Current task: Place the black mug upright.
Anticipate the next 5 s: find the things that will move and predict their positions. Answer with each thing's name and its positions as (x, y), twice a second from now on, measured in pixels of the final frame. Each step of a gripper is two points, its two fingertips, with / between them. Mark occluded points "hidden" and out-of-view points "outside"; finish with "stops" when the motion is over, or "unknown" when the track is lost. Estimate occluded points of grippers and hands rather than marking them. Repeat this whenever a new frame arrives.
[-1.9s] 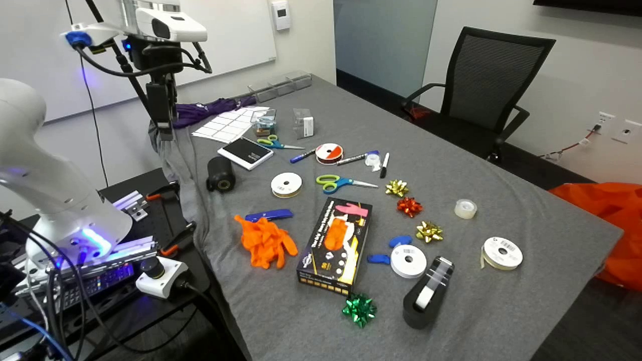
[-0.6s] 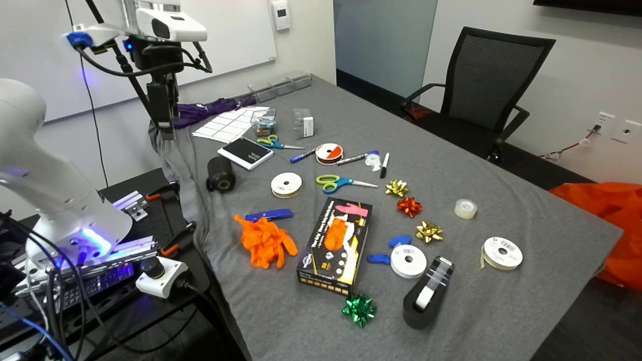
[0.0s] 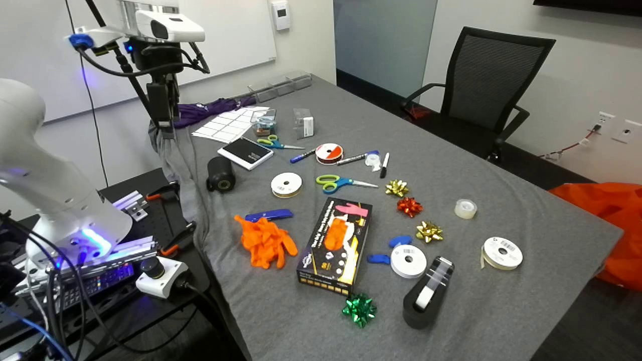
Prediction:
gripper: (171, 136)/(176, 121) (167, 132)/(174, 119) (166, 121)/(171, 112) (164, 115)/(177, 116) (162, 115)/(178, 117) (161, 116)/(181, 118) (171, 117)/(192, 122) (187, 126)/(206, 133) (207, 135)/(222, 138) (227, 142)/(240, 143) (228, 142)/(240, 143)

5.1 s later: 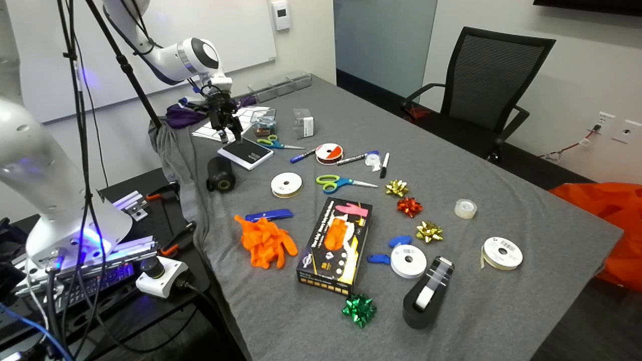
black mug: (221, 173) (221, 173) (221, 173) (220, 174) (220, 174) (218, 172) (219, 166) (218, 147) (224, 143) (230, 140) (233, 137)
gripper: (227, 142)/(240, 143) (222, 145)/(232, 147) (214, 153)/(222, 156) (209, 159)/(217, 163) (210, 163)/(214, 165) (212, 162)/(213, 162) (213, 157)/(214, 158) (214, 138)/(214, 139) (226, 131)/(226, 131) stops

